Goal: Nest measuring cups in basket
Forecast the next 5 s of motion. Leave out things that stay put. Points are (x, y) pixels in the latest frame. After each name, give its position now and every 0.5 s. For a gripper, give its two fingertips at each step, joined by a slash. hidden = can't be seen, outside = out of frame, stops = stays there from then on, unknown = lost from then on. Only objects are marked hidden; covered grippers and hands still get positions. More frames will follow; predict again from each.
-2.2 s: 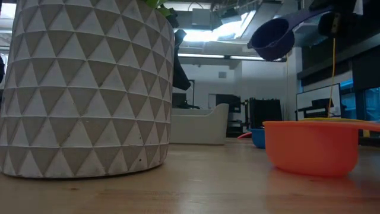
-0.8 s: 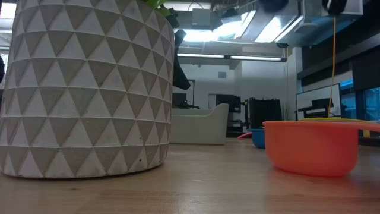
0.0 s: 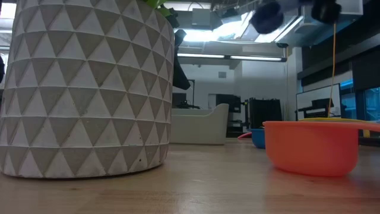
purple measuring cup: (272, 15) (308, 79) (324, 96) (323, 97) (322, 98) (322, 104) (323, 118) (325, 127) stops
robot's left gripper: (190, 84)/(189, 84) (190, 84)/(189, 84) (190, 84)/(190, 84) (190, 84)/(190, 84) (190, 84)/(189, 84) (190, 84)/(189, 84) (190, 84)/(189, 84) (190, 84)/(189, 84) (194, 79)/(193, 81) (201, 68)/(200, 72) (201, 69)/(199, 72)
robot's right gripper: (299, 2)/(299, 2) (333, 52)/(333, 52) (345, 70)/(345, 70) (343, 75)/(343, 75) (343, 74)/(344, 76) (344, 73)/(345, 76) (345, 74)/(348, 79) (307, 54)/(308, 60) (275, 42)/(275, 48) (268, 36)/(268, 45) (271, 34)/(268, 44)

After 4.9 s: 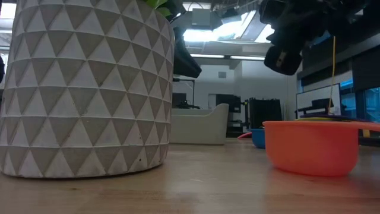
orange measuring cup: (315, 146) (315, 146) (315, 146) (315, 146) (315, 146) (315, 146) (315, 146) (315, 146) (314, 146) (330, 127) (343, 103)
robot's right gripper: (271, 30)/(268, 40) (272, 17)/(266, 27) (285, 22)/(279, 33) (278, 39)/(273, 50) (269, 43)/(265, 54) (274, 57)/(262, 78) (291, 103)/(273, 112) (293, 122)/(278, 128) (294, 136)/(282, 139) (287, 138)/(287, 138) (315, 97)/(314, 97)

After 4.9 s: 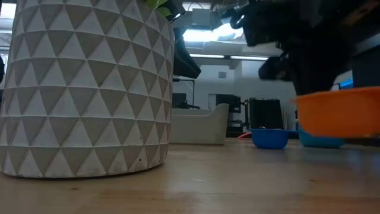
orange measuring cup: (343, 112) (344, 64) (336, 57) (325, 75) (320, 91) (323, 104) (326, 115) (326, 118) (326, 120) stops
robot's left gripper: (201, 69)/(199, 73) (201, 68)/(199, 72) (203, 66)/(201, 70) (197, 23)/(198, 25) (149, 31)/(148, 30) (144, 38)/(143, 37) stops
robot's right gripper: (311, 110)/(311, 110) (319, 65)/(319, 65) (308, 46)/(308, 46) (301, 69)/(300, 69) (301, 96)/(301, 96) (311, 108)/(310, 108) (308, 111)/(304, 111) (309, 112)/(301, 112) (289, 93)/(283, 93) (240, 52)/(239, 55) (236, 70)/(233, 74)

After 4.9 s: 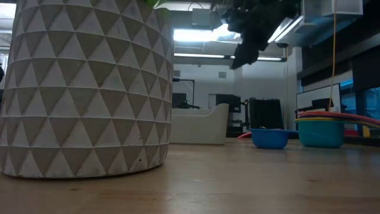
blue measuring cup: (273, 137) (273, 137) (273, 137) (273, 137) (273, 137) (275, 137) (291, 113) (314, 67) (327, 57) (329, 84) (329, 104)
robot's right gripper: (235, 64)/(233, 68) (249, 93)/(245, 97) (257, 116)/(252, 119) (259, 121)/(255, 124) (262, 134)/(257, 136) (261, 135)/(260, 135) (272, 120)/(272, 120) (295, 62)/(294, 62) (309, 59)/(308, 60) (314, 87)/(314, 87) (313, 102)/(313, 103)

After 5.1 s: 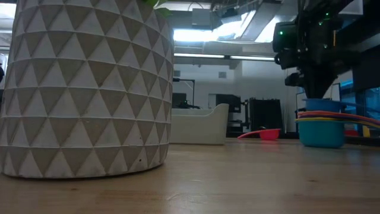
blue measuring cup: (329, 108) (328, 112) (328, 116) stops
robot's right gripper: (313, 106)/(313, 106) (312, 110)/(311, 110) (312, 109)/(309, 110) (311, 109)/(308, 110) (306, 94)/(303, 94) (281, 70)/(279, 71) (271, 68)/(270, 69) (271, 69)/(271, 69) (271, 70)/(273, 69) (274, 83)/(283, 83) (274, 108)/(283, 108)

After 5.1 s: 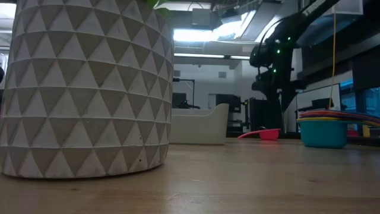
small pink-red measuring cup: (266, 134) (266, 134) (266, 134) (264, 134) (264, 132) (265, 128) (266, 121) (267, 102) (275, 92) (295, 77) (318, 54)
robot's left gripper: (140, 28)/(139, 26) (117, 36)/(115, 34) stops
robot's right gripper: (273, 112)/(283, 112) (268, 124)/(278, 123) (270, 132)/(279, 131) (272, 133)/(278, 133) (275, 133)/(275, 133) (275, 133)/(276, 133) (275, 122)/(276, 122) (270, 103)/(270, 103) (271, 95)/(270, 95) (283, 84)/(282, 85) (320, 64)/(320, 64)

